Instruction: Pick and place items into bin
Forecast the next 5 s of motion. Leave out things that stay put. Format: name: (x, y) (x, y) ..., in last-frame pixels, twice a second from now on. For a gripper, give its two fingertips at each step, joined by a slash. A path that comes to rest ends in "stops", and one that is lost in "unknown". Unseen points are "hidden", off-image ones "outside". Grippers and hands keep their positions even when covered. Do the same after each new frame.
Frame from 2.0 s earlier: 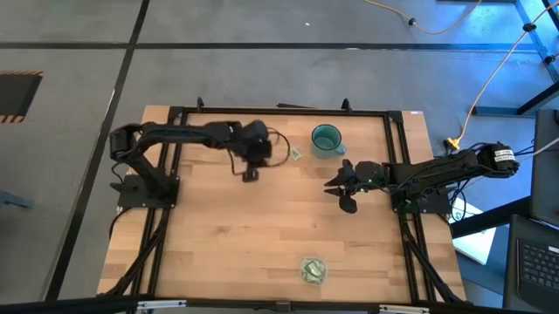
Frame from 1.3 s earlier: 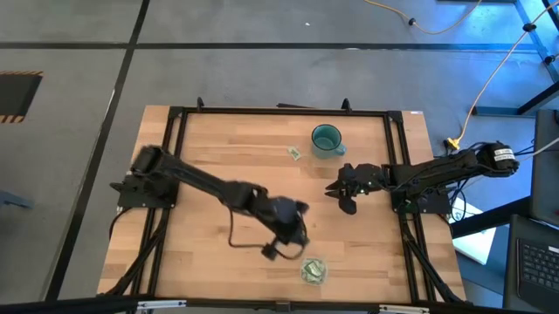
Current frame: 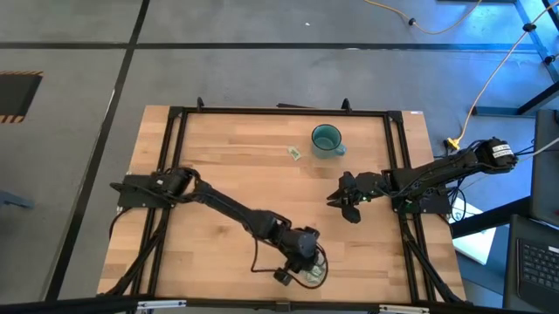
small pale green packet: (294, 154) (294, 154) (294, 154) (294, 154) (294, 154) hidden hidden hidden (293, 181) hidden hidden
robot's left gripper: (313, 266)/(309, 271) (296, 224)/(293, 229) (274, 195)/(272, 200) (246, 164)/(245, 169) (240, 154)/(241, 159) stops
robot's right gripper: (327, 205)/(327, 200) (326, 204)/(326, 199) (323, 203)/(322, 197) (309, 179)/(309, 172) (298, 159)/(298, 154) (297, 159)/(298, 154) (298, 162)/(299, 159) (299, 160)/(299, 160) (301, 180)/(301, 180) (316, 237)/(316, 237) (314, 275)/(314, 275)

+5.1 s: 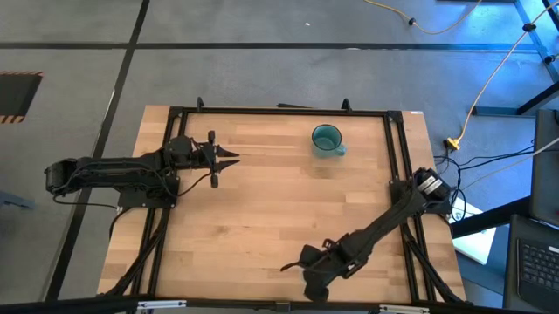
robot's left gripper: (240, 156)/(240, 160) (240, 156)/(240, 160) (240, 156)/(240, 160) (233, 155)/(234, 159) (223, 154)/(223, 158) (214, 153)/(215, 157) (219, 157)/(219, 161) (219, 157)/(219, 161) (217, 149)/(218, 153) (214, 144)/(216, 147) (214, 143)/(216, 146)
robot's right gripper: (314, 275)/(314, 275) (314, 277)/(314, 277) (314, 278)/(316, 274) (306, 262)/(306, 257) (313, 226)/(313, 222) (333, 193)/(333, 189) (341, 181)/(341, 178) (349, 178)/(348, 174) (354, 161)/(355, 157) (359, 150)/(361, 147) (358, 150)/(361, 148)

